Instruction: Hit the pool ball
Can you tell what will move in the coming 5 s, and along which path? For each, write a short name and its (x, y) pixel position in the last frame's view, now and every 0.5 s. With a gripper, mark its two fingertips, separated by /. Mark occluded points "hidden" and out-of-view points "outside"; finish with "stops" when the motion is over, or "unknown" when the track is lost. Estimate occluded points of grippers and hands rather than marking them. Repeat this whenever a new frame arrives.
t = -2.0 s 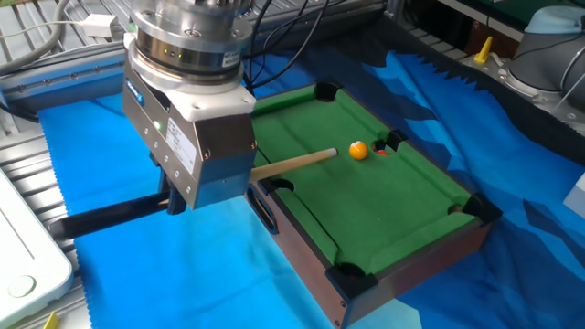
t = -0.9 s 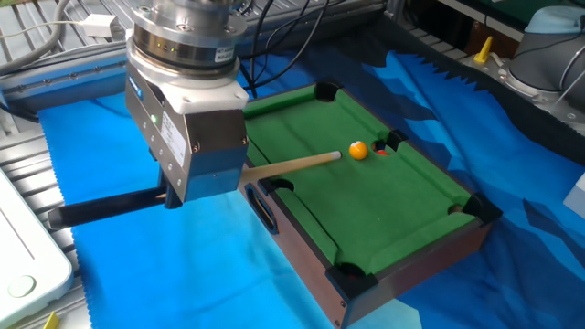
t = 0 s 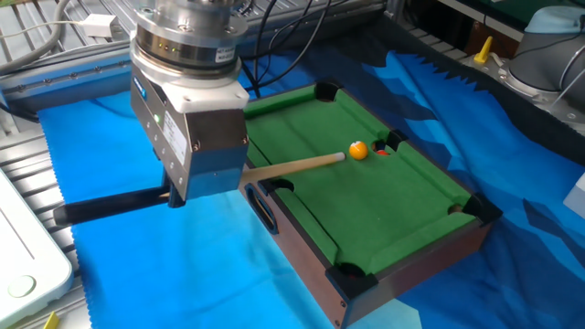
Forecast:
wooden pool cue with black handle: (198, 186) (201, 186) (216, 190) (235, 182) (238, 181) (220, 185) (230, 190) (249, 195) (266, 187) (282, 172) (293, 179)
orange pool ball: (358, 150) (358, 150) (358, 150) (368, 142) (370, 141) (370, 141) (370, 141) (370, 141) (370, 141) (370, 141) hidden
robot gripper: (167, 193)/(175, 206) (169, 193)/(176, 206) (183, 196)/(190, 208) (203, 188)/(210, 201) (206, 186)/(214, 199) (190, 189)/(199, 202) (198, 196)/(207, 209) (213, 204)/(222, 217) (228, 197)/(237, 210) (247, 183)/(256, 196) (260, 190)/(271, 203)

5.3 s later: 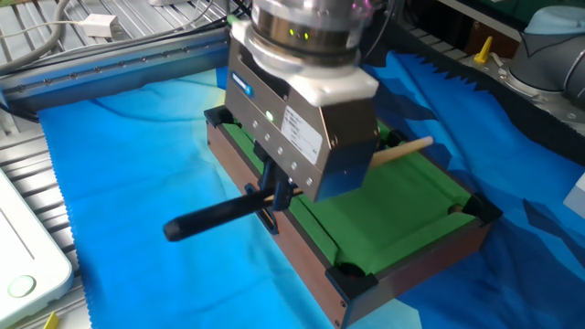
wooden pool cue with black handle: (298, 186) (302, 197) (309, 201) (316, 202) (321, 201) stops
robot gripper: (267, 197)/(279, 210) (271, 207)/(282, 218) (277, 215)/(288, 226) (282, 217)/(293, 228) (286, 217)/(298, 228) (288, 217)/(300, 228) (288, 217)/(300, 228) (286, 215)/(301, 229) (280, 208)/(309, 236) (272, 196)/(316, 238) (264, 176)/(319, 222)

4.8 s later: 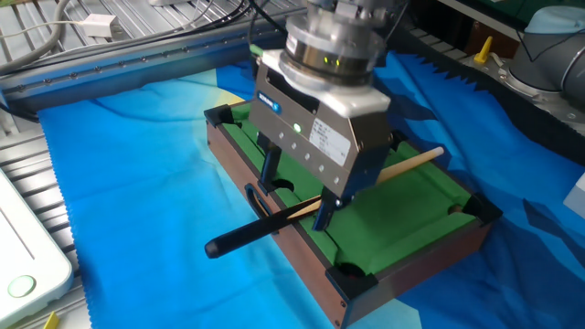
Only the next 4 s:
robot gripper: (264, 186)/(319, 229) (263, 163)/(318, 212) (261, 148)/(316, 196) (252, 116)/(311, 162) (248, 98)/(310, 142) (269, 83)/(336, 121) (287, 80)/(356, 115) (282, 89)/(350, 124) (273, 94)/(340, 132)

